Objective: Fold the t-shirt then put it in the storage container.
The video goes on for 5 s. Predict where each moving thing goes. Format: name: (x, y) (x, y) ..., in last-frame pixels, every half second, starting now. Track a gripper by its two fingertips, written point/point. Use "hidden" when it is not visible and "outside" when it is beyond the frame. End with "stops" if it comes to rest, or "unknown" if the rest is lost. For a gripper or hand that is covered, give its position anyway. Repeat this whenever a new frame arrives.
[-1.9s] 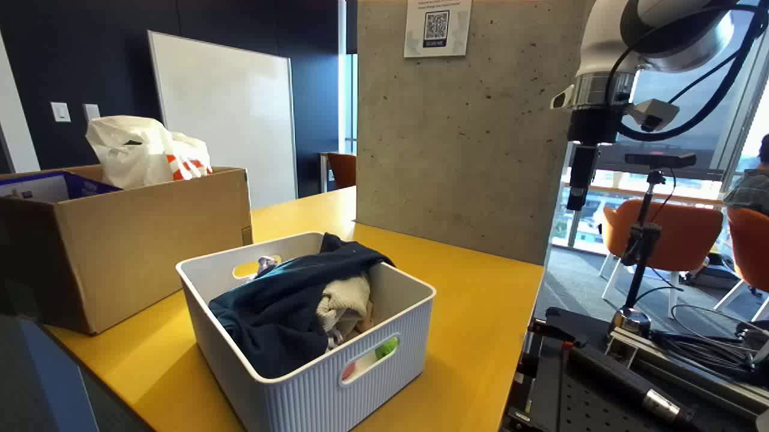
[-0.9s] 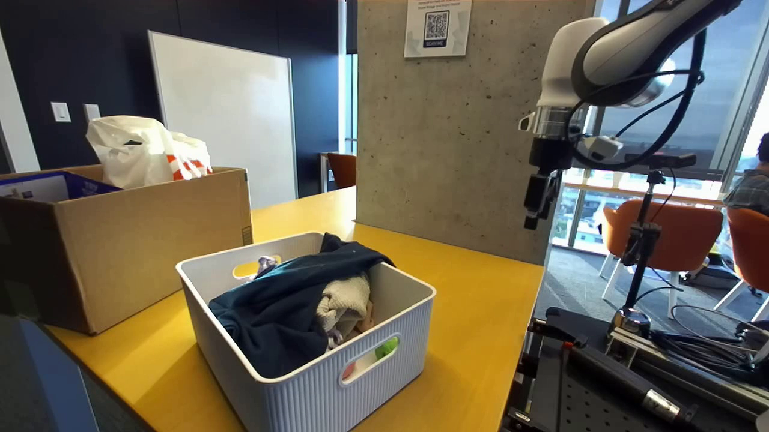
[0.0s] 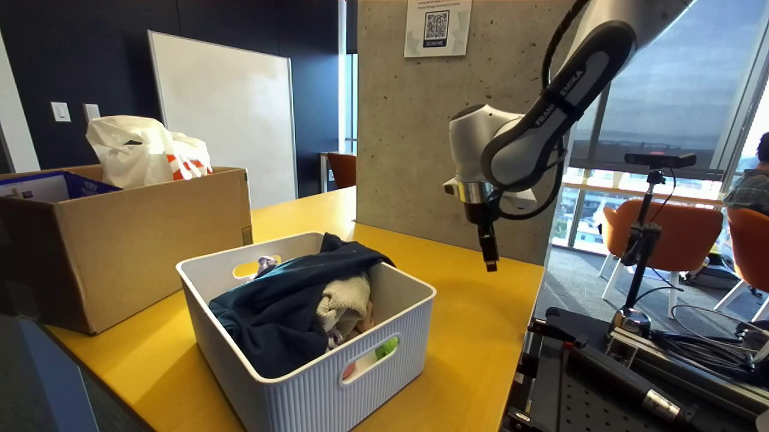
navy blue t-shirt: (300, 295) (300, 295) (300, 295) (300, 295) (300, 295) (300, 295) (300, 295) (300, 295) (303, 293) (312, 284) (321, 275)
gripper: (489, 248)/(492, 269) (443, 255)/(452, 276) (433, 257)/(448, 276) (437, 275)/(455, 296) (431, 281)/(452, 304) (406, 284)/(427, 307) (403, 298)/(419, 314) (408, 304)/(411, 307) (406, 276)/(407, 277) (419, 224)/(419, 225) (442, 195)/(443, 196)

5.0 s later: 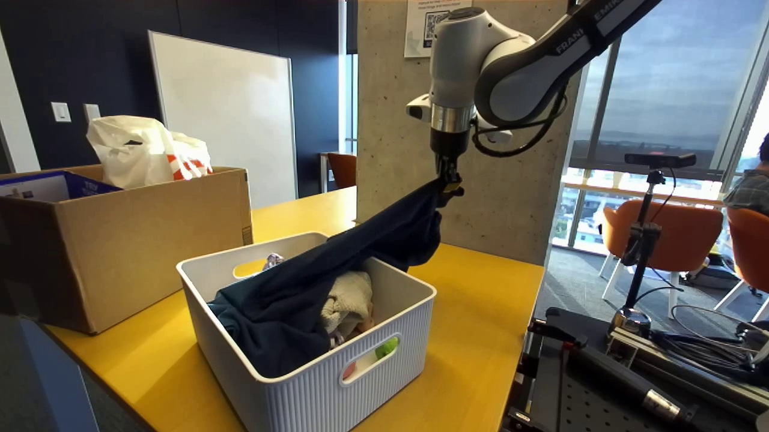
navy blue t-shirt: (321, 275) (340, 275) (380, 270) (422, 266) (439, 258) (440, 268) (433, 282) stops
beige knitted cloth: (345, 304) (352, 299) (354, 292) (357, 285) stops
gripper: (442, 195)/(443, 196) (473, 194)/(474, 195) (508, 198)/(508, 199) (528, 213)/(528, 214) (525, 190)/(524, 192) (519, 186)/(515, 194) (504, 190)/(498, 208) (486, 212)/(487, 231) (475, 229)/(487, 250) (439, 228)/(458, 252) (401, 195)/(417, 220)

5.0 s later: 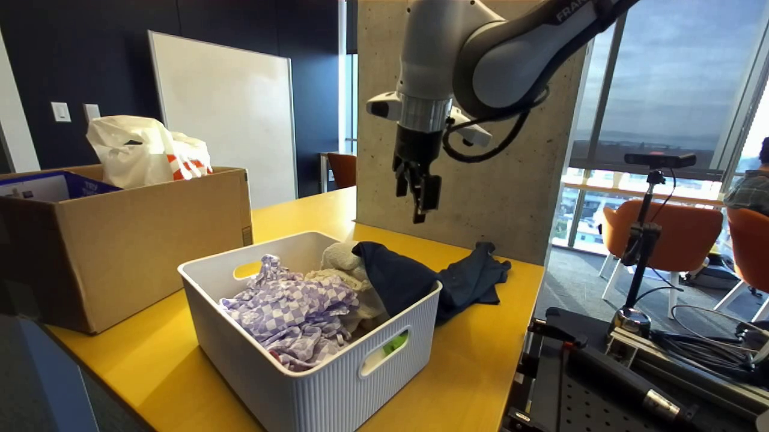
navy blue t-shirt: (433, 282) (433, 282) (433, 282) (433, 282) (432, 281) (430, 278) (437, 273) (449, 268) (464, 266) (475, 268) (477, 273)
gripper: (401, 195)/(417, 220) (369, 211)/(382, 233) (353, 239)/(369, 263) (356, 252)/(365, 265) (357, 257)/(358, 257) (352, 245)/(352, 245) (386, 225)/(386, 226) (451, 204)/(452, 205) (481, 201)/(481, 201) (500, 217)/(500, 217) (499, 226)/(499, 231)

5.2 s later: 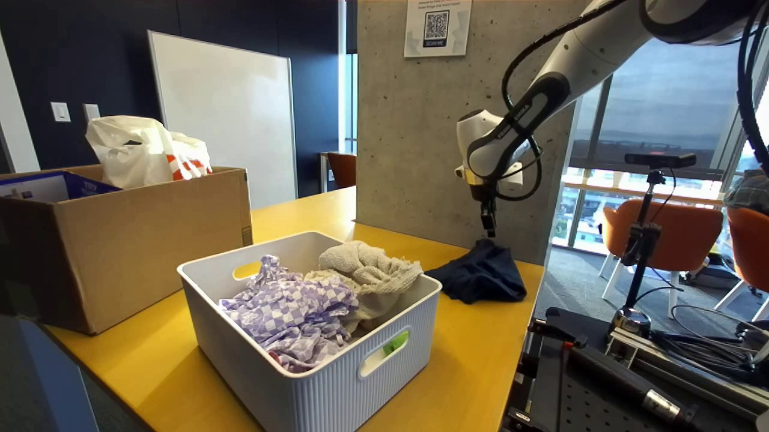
navy blue t-shirt: (477, 276) (477, 276) (477, 276) (477, 276) (477, 276) (477, 277) (476, 280) (461, 287) (441, 295) (444, 282) (464, 266)
gripper: (494, 227)/(493, 236) (488, 245)/(487, 261) (497, 253)/(498, 270) (475, 263)/(477, 281) (472, 276)/(474, 295) (474, 288)/(475, 302) (474, 296)/(475, 300) (442, 295)/(442, 296) (411, 284)/(411, 285) (441, 251)/(441, 252) (476, 230)/(475, 231)

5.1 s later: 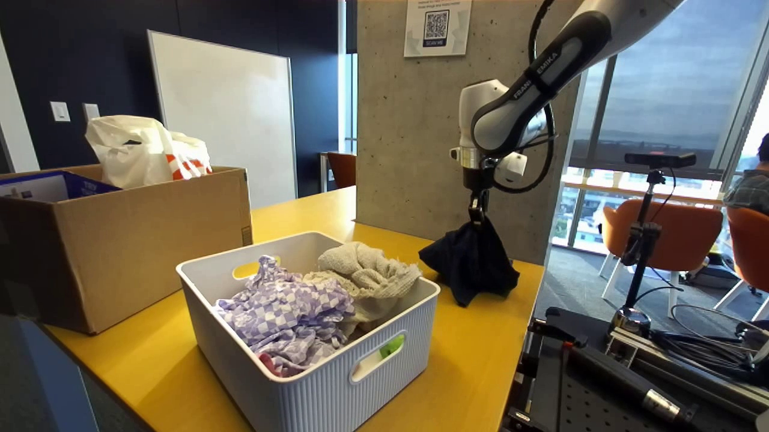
navy blue t-shirt: (470, 262) (462, 261) (435, 259) (426, 259) (432, 263) (436, 271) (433, 279) stops
gripper: (480, 230)/(479, 231) (468, 231)/(468, 232) (427, 221)/(427, 222) (423, 196)/(423, 197) (455, 200)/(455, 201) (441, 232)/(440, 233) (425, 261)/(425, 262) (411, 275)/(410, 277) (421, 253)/(421, 265) (448, 243)/(448, 259) (443, 247)/(441, 262)

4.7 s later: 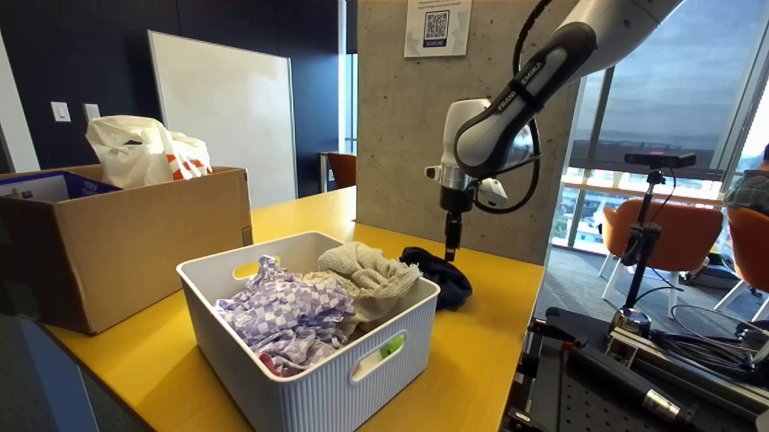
navy blue t-shirt: (431, 281) (431, 281) (427, 280) (423, 277) (418, 266) (406, 228) (384, 227) (357, 245) (344, 295) (339, 304) (339, 304)
gripper: (450, 244)/(450, 260) (435, 255)/(433, 271) (418, 276)/(415, 291) (415, 279)/(413, 286) (411, 278)/(411, 282) (406, 232)/(405, 236) (382, 161)/(380, 165) (340, 195)/(341, 200) (347, 292)/(351, 297) (333, 284)/(341, 297) (333, 232)/(344, 251)

